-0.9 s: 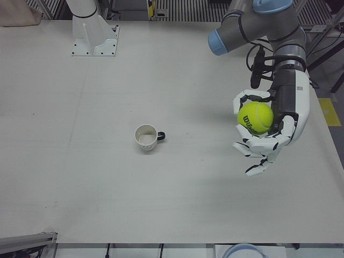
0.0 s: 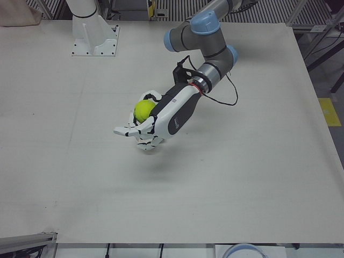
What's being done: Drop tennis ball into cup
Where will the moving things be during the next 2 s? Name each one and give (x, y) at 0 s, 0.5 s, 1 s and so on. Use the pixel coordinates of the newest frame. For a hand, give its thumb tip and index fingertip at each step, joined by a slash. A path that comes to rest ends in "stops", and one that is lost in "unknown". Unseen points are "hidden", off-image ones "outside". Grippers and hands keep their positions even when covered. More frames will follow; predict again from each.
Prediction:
yellow tennis ball: (146, 111) (146, 111) (146, 111) (147, 115) (146, 129)
white five-fingered robot hand: (137, 106)/(132, 113) (136, 105)/(133, 114) (135, 104)/(134, 114) (133, 104)/(131, 118) (127, 107)/(115, 133)

